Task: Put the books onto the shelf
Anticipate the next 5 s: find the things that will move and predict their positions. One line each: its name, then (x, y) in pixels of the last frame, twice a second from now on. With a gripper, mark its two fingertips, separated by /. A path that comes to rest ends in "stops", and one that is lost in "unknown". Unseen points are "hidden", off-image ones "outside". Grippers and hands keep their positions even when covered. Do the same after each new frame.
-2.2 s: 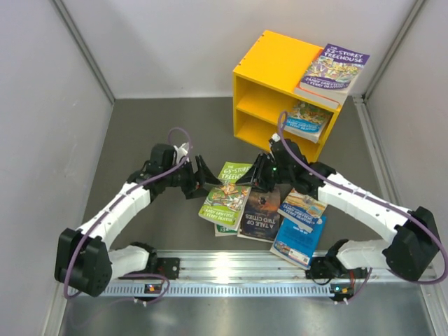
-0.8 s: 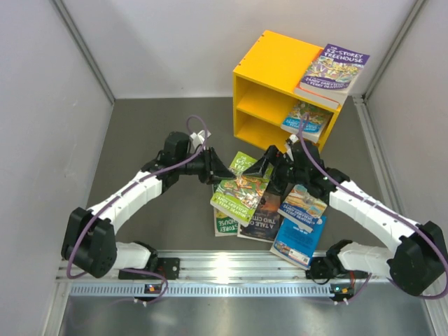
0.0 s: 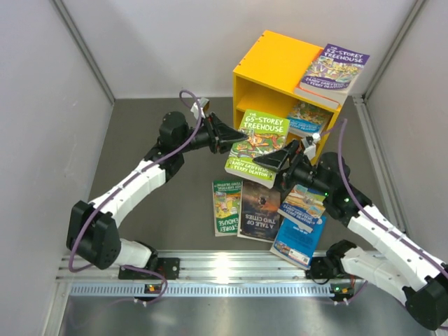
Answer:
lime green 65-Storey Treehouse book: (257, 148) (256, 150) (256, 161) (268, 147) (278, 138) (295, 127) (308, 120) (309, 115) (309, 112) (310, 110) (315, 110)
purple 52-Storey Treehouse book: (334, 72) (334, 72) (334, 72) (334, 72) (334, 72) (334, 72) (335, 72) (337, 72) (338, 71) (339, 70) (342, 69)
orange book: (327, 78) (327, 78) (327, 78) (327, 78) (327, 78) (327, 78) (328, 78) (330, 78) (331, 77) (332, 76) (335, 75)
light blue Treehouse book: (307, 118) (307, 118) (307, 118) (307, 118) (307, 118) (307, 118) (308, 118) (310, 117) (311, 117) (313, 116) (317, 116)
robot's left gripper: (247, 140)/(248, 136) (243, 145)/(245, 141) (241, 159)/(243, 155) (249, 149)/(253, 145) (252, 144)/(257, 137) (248, 142)/(258, 130) (243, 153)/(253, 141) (239, 161)/(248, 149) (229, 167)/(237, 156) (223, 170)/(231, 160) (220, 173)/(228, 162)
robot's right gripper: (254, 160)/(258, 175) (262, 169)/(263, 172) (265, 178)/(267, 181) (286, 154)/(288, 158) (295, 142)/(297, 146) (308, 130)/(309, 134) (321, 129)/(322, 133) (314, 128)/(314, 133) (321, 123)/(320, 128) (325, 115)/(322, 129) (337, 119)/(332, 144)

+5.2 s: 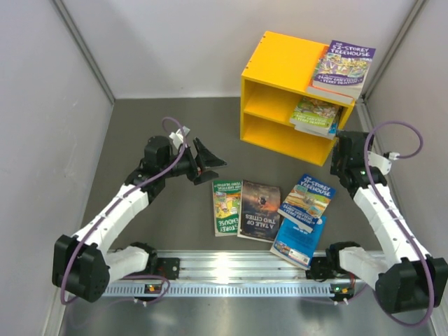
dark blue 91-Storey Treehouse book: (307, 202) (307, 202) (307, 202) (306, 199) (305, 195) (305, 191) (301, 186) (301, 187) (301, 192) (297, 189) (295, 186)
robot's left gripper: (218, 174)/(227, 163) (211, 178)/(223, 167) (207, 192)/(222, 180) (234, 202)/(254, 195) (230, 207)/(250, 199) (232, 203)/(252, 196) (229, 205)/(249, 198) (229, 204)/(249, 197) (238, 190)/(257, 182) (256, 191)/(275, 184) (273, 200)/(287, 194)
robot's right gripper: (341, 132)/(338, 157) (337, 138)/(343, 162) (309, 178)/(323, 197) (303, 211)/(323, 228) (313, 201)/(329, 220) (316, 190)/(329, 208) (313, 184)/(317, 192) (316, 188)/(317, 190) (318, 184)/(319, 186) (313, 185)/(315, 187) (310, 183)/(310, 186)

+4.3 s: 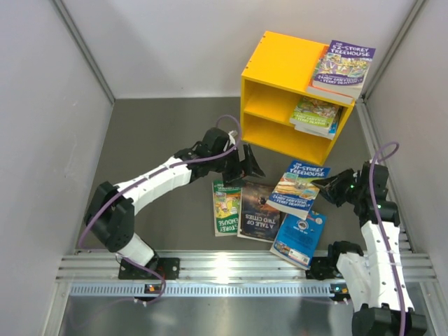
lime green 65-Storey Treehouse book: (316, 110) (316, 110) (316, 110) (316, 110) (316, 110) (316, 110) (316, 110) (317, 109) (322, 107) hidden (326, 102)
dark blue 91-Storey Treehouse book: (298, 189) (295, 188) (296, 177) (297, 157) (297, 139) (305, 128) (314, 126) (316, 125) (322, 121) (325, 113) (331, 104)
yellow shelf: (296, 96) (296, 96) (296, 96) (296, 96) (296, 96) (296, 96) (296, 96) (297, 96) (302, 94) (304, 93) (306, 92)
purple 52-Storey Treehouse book: (344, 68) (344, 68) (344, 68) (344, 68) (344, 68) (344, 68) (344, 68) (345, 68) (350, 65) stops
orange book: (337, 74) (337, 74) (337, 74) (337, 74) (337, 74) (337, 74) (337, 74) (338, 74) (343, 71) stops
robot's left gripper: (247, 185)/(265, 177) (269, 202)/(287, 196) (280, 191)/(284, 189) (280, 169)/(285, 167) (280, 153)/(285, 151) (287, 142)/(291, 140) (280, 143)/(292, 138) (287, 140)/(291, 138) (294, 134)/(297, 132) (300, 127)/(303, 124) (315, 116)/(318, 113)
robot's right gripper: (314, 184)/(315, 186) (312, 184)/(313, 186) (310, 179)/(310, 182) (310, 149)/(311, 152) (309, 133)/(309, 135) (318, 125)/(319, 128) (331, 122)/(331, 124) (332, 120)/(332, 123) (335, 107)/(337, 123) (334, 104)/(336, 129) (329, 125)/(334, 147)

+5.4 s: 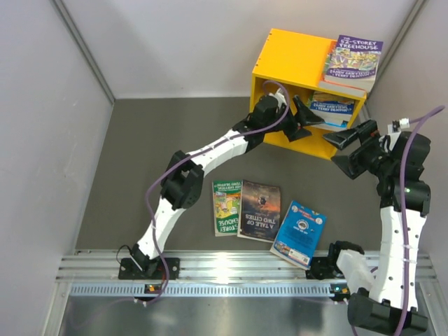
bright blue book with barcode: (298, 234) (298, 234) (298, 234) (297, 234) (291, 232) (286, 227) (282, 219) (269, 204) (270, 197) (272, 184) (275, 157)
robot's left gripper: (311, 132)/(323, 120) (276, 143)/(291, 135) (264, 202)/(284, 201) (275, 216)/(296, 217) (274, 223)/(295, 224) (271, 222)/(291, 221) (276, 223)/(279, 223) (259, 202)/(261, 201) (263, 194)/(265, 192) (264, 192)/(267, 190) (249, 186)/(267, 178)
robot's right gripper: (325, 135)/(333, 156) (318, 164)/(330, 185) (311, 211)/(326, 233) (311, 218)/(326, 238) (299, 224)/(309, 239) (297, 225)/(301, 231) (296, 217)/(300, 223) (293, 192)/(305, 211) (282, 197)/(292, 214) (285, 196)/(287, 199) (286, 155)/(288, 158)

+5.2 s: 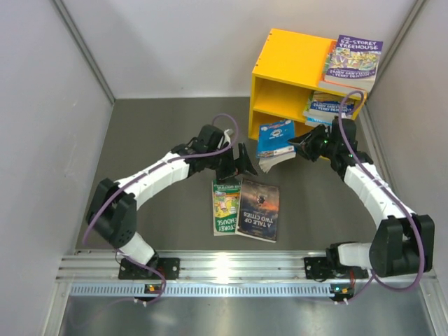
lime green 65-Storey Treehouse book: (326, 101) (326, 101) (327, 94) (327, 92) stops
dark blue 91-Storey Treehouse book: (333, 99) (333, 99) (334, 93) (334, 91) (334, 91) (334, 91) (334, 91) (333, 90) stops
bright blue book with barcode: (277, 144) (276, 143) (271, 139) (270, 138) (270, 138) (272, 135) (273, 129) (272, 121) (271, 116) stops
dark A Tale of Two Cities book: (258, 211) (258, 211) (258, 211) (264, 208) (271, 206) (277, 202) stops
light blue Treehouse book: (329, 111) (329, 110) (330, 103) (330, 102) (330, 102) (330, 102) (330, 102) (329, 100) stops
robot's left gripper: (240, 184)/(258, 176) (227, 193)/(247, 186) (221, 198)/(240, 190) (230, 191)/(249, 188) (258, 184)/(258, 184) (262, 176)/(275, 174) (277, 165)/(284, 163) (274, 150)/(287, 146) (271, 142)/(290, 135) (271, 138)/(289, 130) (251, 160)/(270, 152)
robot's right gripper: (289, 142)/(291, 145) (289, 150)/(291, 154) (276, 136)/(280, 151) (282, 156)/(291, 174) (315, 167)/(326, 183) (321, 177)/(337, 194) (329, 186)/(350, 203) (331, 192)/(354, 208) (331, 194)/(354, 210) (329, 203)/(354, 216) (314, 211)/(335, 224)

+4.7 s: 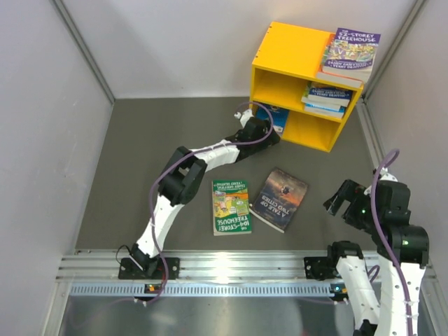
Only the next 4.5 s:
dark A Tale of Two Cities book: (279, 200) (279, 200) (280, 201) (288, 202) (291, 199) (292, 200) (292, 202) (295, 196) (293, 191) (294, 192)
dark green 104-Storey Treehouse book: (232, 207) (231, 208) (228, 209) (228, 209) (228, 210) (224, 216) stops
robot's left gripper: (261, 147)/(278, 138) (251, 176)/(271, 169) (256, 201)/(276, 197) (270, 208)/(273, 207) (274, 200)/(274, 199) (275, 197)/(275, 196) (271, 206)/(275, 202) (247, 189)/(270, 194) (258, 202)/(277, 221) (276, 205)/(285, 218)
robot's right gripper: (326, 203)/(351, 216) (305, 211)/(322, 226) (298, 209)/(312, 226) (294, 206)/(307, 222) (296, 208)/(305, 219) (288, 201)/(300, 217) (292, 210)/(293, 213) (293, 204)/(295, 207) (290, 196)/(292, 199) (288, 195)/(290, 199)

